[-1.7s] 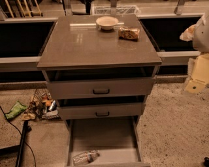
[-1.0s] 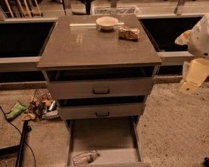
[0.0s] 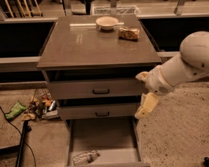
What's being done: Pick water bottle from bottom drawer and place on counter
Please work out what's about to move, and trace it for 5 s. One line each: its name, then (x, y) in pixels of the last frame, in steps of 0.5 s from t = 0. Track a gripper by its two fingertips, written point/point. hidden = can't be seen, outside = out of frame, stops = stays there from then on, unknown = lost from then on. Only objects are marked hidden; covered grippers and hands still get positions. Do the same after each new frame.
robot gripper: (137, 117)/(136, 77) (134, 120)/(133, 80) (125, 132)/(124, 95) (113, 148)/(113, 112) (102, 158)/(103, 126) (101, 157)/(101, 126) (97, 154)/(97, 127) (92, 154)/(92, 129) (89, 155)/(88, 132) (88, 156)/(87, 133) (88, 157)/(87, 134)

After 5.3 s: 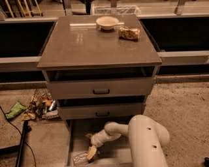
clear plastic water bottle: (86, 158) (86, 158) (86, 158) (84, 156) (84, 154) (85, 152) (87, 153) (92, 143) (94, 145) (92, 145) (90, 145)
robot gripper: (88, 159)/(86, 135) (87, 161)/(85, 137) (87, 163)/(84, 139) (84, 161)/(82, 145) (84, 159)/(82, 147) (84, 157)/(82, 148) (86, 158)/(84, 149) (90, 149)/(90, 139) (92, 151)/(91, 141) (91, 151)/(89, 141) (91, 152)/(87, 141)

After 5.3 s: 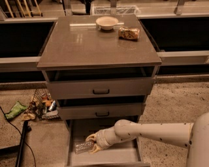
clear plastic water bottle: (89, 145) (91, 144) (94, 142) (99, 139) (104, 136) (105, 125) (105, 112) (104, 102) (104, 89) (104, 67) (104, 58)
robot gripper: (90, 152)/(86, 141) (92, 150)/(89, 139) (95, 149)/(91, 137) (100, 146)/(96, 134) (105, 144)/(100, 131) (107, 132)/(102, 118) (108, 120)/(101, 105) (107, 110)/(100, 95) (107, 97)/(101, 82) (107, 76)/(101, 60) (106, 66)/(101, 50)

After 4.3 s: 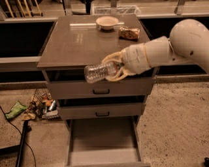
clear plastic water bottle: (104, 70) (104, 61) (104, 51) (103, 40) (102, 29) (101, 30) (100, 31) (99, 34) (97, 40) (98, 40) (99, 40)
robot gripper: (107, 79)/(102, 63) (106, 69)/(101, 53) (104, 58)/(100, 43) (102, 47)/(99, 32) (99, 35)/(97, 21) (98, 35)/(97, 22) (96, 36)/(97, 22) (94, 38)/(97, 25) (91, 43)/(96, 32) stops

